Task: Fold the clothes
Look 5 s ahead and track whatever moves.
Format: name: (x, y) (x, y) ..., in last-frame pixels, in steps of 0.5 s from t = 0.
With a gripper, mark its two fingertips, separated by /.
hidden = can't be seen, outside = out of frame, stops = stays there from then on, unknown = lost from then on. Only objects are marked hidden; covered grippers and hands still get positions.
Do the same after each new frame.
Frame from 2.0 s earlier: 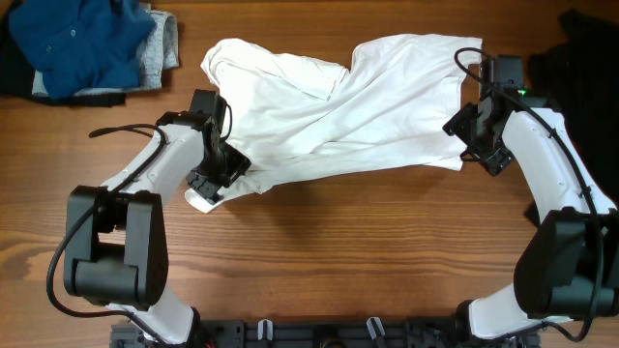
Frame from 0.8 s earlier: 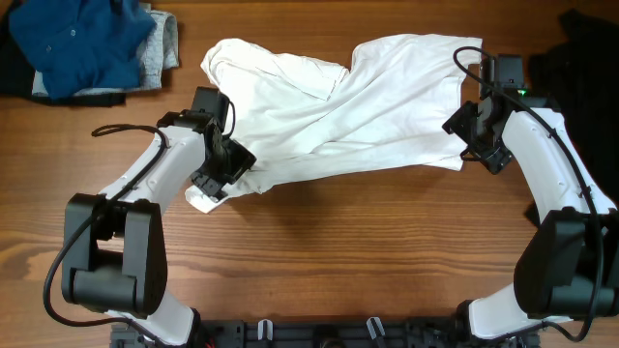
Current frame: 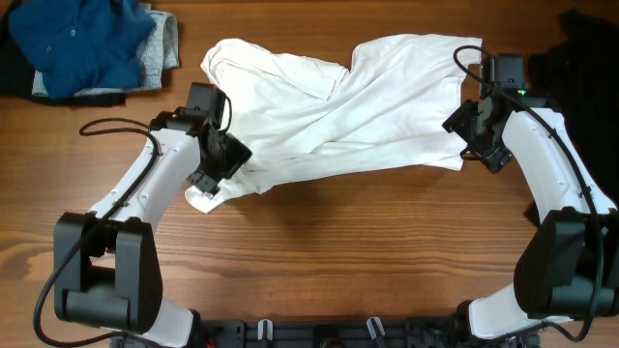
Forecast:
robot's left gripper: (218, 185)/(241, 160) (228, 190)/(248, 168) (227, 193)/(245, 173) (231, 184)/(237, 178) stops
robot's right gripper: (456, 130)/(486, 157) (456, 130)/(486, 157) (456, 133)/(486, 160) (454, 144)/(484, 170) (453, 145)/(484, 172) (457, 137)/(481, 157) (448, 142)/(468, 158) (445, 145)/(464, 159) (447, 146)/(462, 157) (453, 149)/(477, 165) (451, 143)/(471, 155)

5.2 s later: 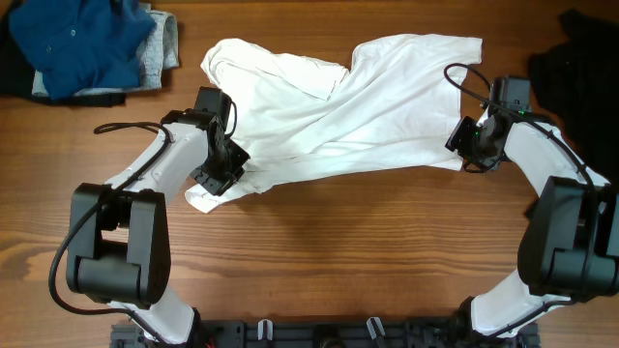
white T-shirt: (337, 115) (337, 115) (337, 115) (340, 117) (347, 122) (346, 153) (355, 158) (364, 162) stops
robot's left gripper: (233, 181)/(234, 181) (233, 181)/(234, 181) (233, 180)/(233, 180) (225, 169)/(225, 169) (226, 193)/(226, 193) (208, 226)/(213, 222) (203, 220)/(226, 202) (262, 145)/(294, 128) (287, 128)/(323, 108) (308, 130)/(342, 108) (319, 138)/(348, 113)
robot's right gripper: (450, 143)/(468, 154) (452, 144)/(464, 151) (457, 150)/(457, 151) (472, 143)/(472, 143) (503, 148)/(503, 148) (535, 155)/(535, 155) (553, 152)/(553, 152) (511, 104)/(548, 146) (473, 56)/(506, 88) (455, 55)/(484, 87) (454, 57)/(484, 86)

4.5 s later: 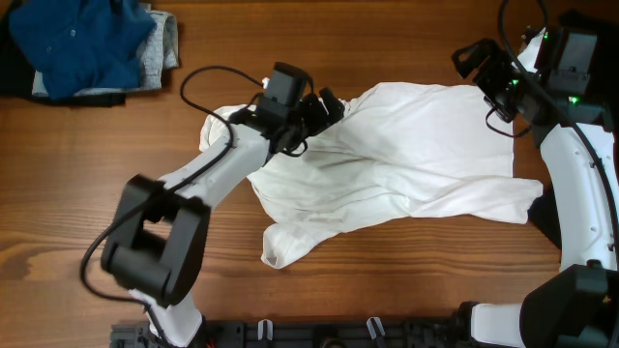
white T-shirt: (364, 162) (364, 162) (364, 162) (364, 162) (364, 162) (364, 162) (364, 162) (364, 162) (364, 161) (365, 149) (357, 128)
robot's left gripper: (308, 130)/(342, 108) (319, 138)/(348, 113) (324, 136)/(339, 121) (315, 120)/(315, 120) (306, 120)/(306, 120) (306, 120)/(306, 120) (306, 120)/(306, 120) (306, 120)/(306, 120) (309, 113)/(309, 113) (284, 60)/(284, 60) (239, 21)/(239, 21)
robot's right gripper: (455, 55)/(484, 87) (454, 57)/(484, 86) (455, 57)/(485, 87) (458, 56)/(488, 80) (479, 66)/(506, 87) (498, 79)/(526, 99) (502, 83)/(525, 94) (490, 85)/(507, 92) (501, 88)/(501, 88) (524, 54)/(525, 54) (572, 16)/(572, 17)

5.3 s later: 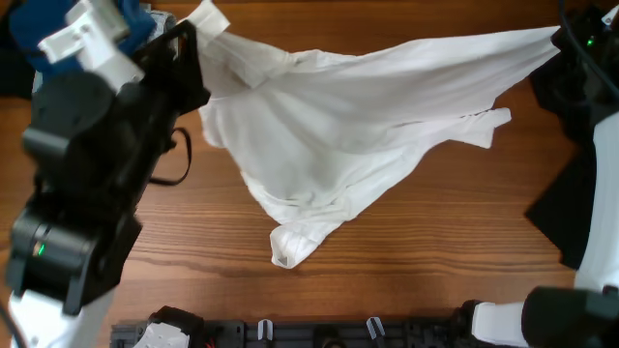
white T-shirt: (345, 122) (337, 127) (352, 127) (356, 124) (348, 112) (357, 107) (354, 106) (347, 107) (355, 118) (370, 136) (360, 145)
robot's left gripper: (202, 30)/(202, 30) (151, 22)/(151, 22) outside outside outside outside outside outside (128, 12)/(128, 12) outside outside
robot's right gripper: (584, 21)/(584, 21) outside outside outside outside outside outside outside outside/(604, 0) outside outside

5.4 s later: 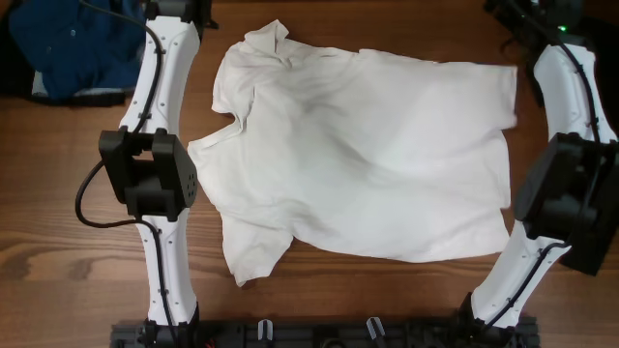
white T-shirt: (352, 153) (355, 155) (355, 155) (355, 155) (354, 155) (341, 152) (325, 149) (311, 147) (312, 147) (316, 146) (329, 144)
robot's left gripper: outside (156, 43)/(203, 21) (235, 89)/(235, 89) (241, 103)/(241, 103) (206, 100)/(207, 100) (184, 93)/(186, 92) (139, 103)/(170, 81) (151, 84)/(190, 62) (168, 98)/(209, 79) (170, 120)/(213, 102) (198, 126)/(243, 115)
robot's right gripper: outside/(527, 17) outside/(556, 28) (490, 72)/(491, 72) (474, 99)/(474, 99) (471, 103)/(471, 103) (474, 105)/(475, 105) (491, 103)/(491, 103) (459, 72)/(459, 72) (451, 78)/(452, 78) (463, 67)/(463, 68) (507, 66)/(513, 69)

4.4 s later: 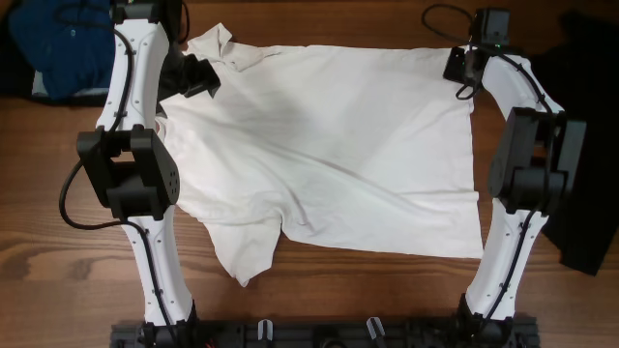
white T-shirt: (312, 147) (329, 144) stops
robot's left gripper: (169, 116)/(211, 98) (191, 126)/(236, 114) (205, 131)/(251, 122) (220, 78)/(265, 64) (251, 37)/(286, 13) (257, 60)/(284, 31) (259, 62)/(276, 41) (258, 58)/(272, 42) (252, 57)/(260, 47) (255, 52)/(255, 52) (253, 56)/(264, 41)
robot's right gripper: (461, 71)/(461, 71) (494, 67)/(496, 68) (506, 22)/(550, 39) outside outside/(517, 5) outside/(515, 12) outside/(515, 12) (468, 8)/(509, 26) (468, 7)/(508, 24) (460, 24)/(498, 40) (461, 25)/(499, 41)

